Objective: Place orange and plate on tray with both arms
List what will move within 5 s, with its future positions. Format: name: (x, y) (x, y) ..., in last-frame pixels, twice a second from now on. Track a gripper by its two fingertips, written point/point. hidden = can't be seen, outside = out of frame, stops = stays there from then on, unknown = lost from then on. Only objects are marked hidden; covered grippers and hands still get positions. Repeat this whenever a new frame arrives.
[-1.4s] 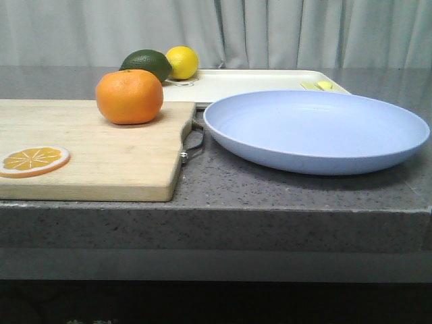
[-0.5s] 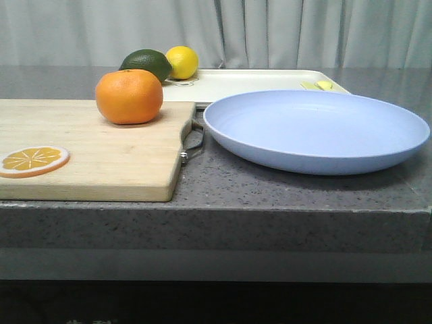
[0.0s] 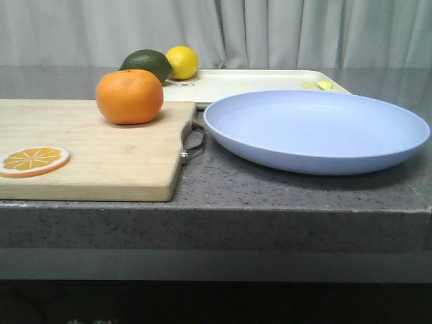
whole orange: (130, 97) (130, 97) (130, 97) (130, 97) (130, 97) (130, 97) (129, 97) (128, 97) (131, 84) (172, 34) (210, 21)
robot's left gripper: outside outside outside outside outside outside (135, 66)/(179, 69) (142, 89)/(182, 92) (144, 78)/(180, 80) (195, 16)/(235, 14) outside

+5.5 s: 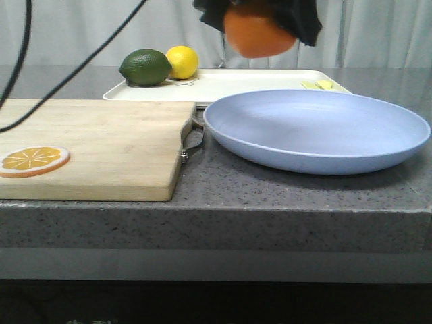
whole orange: (260, 30) (309, 88) (310, 107) stops
robot's left gripper: (286, 3)/outside (339, 63)/(392, 65) (339, 78)/(393, 85) (336, 65)/(399, 71) outside outside outside stops
robot's right gripper: outside outside outside outside outside outside outside (415, 92)/outside (395, 96)/(424, 111) (389, 118)/(417, 132) (394, 130)/(402, 134)

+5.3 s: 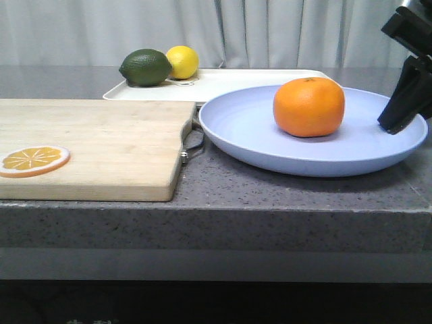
whole orange: (309, 107) (299, 82) (273, 23) (238, 19) (242, 53) (243, 63) (242, 67) stops
light blue plate: (313, 130) (303, 105) (270, 43) (232, 35) (238, 66) (240, 76) (240, 81) stops
robot's right gripper: (391, 127)/(397, 130) (384, 97)/(389, 100) (355, 38)/(359, 43) (297, 45)/(301, 49) (298, 76)/(302, 79) (298, 79)/(302, 82) (293, 73)/(305, 83) (297, 51)/(319, 68) outside outside outside

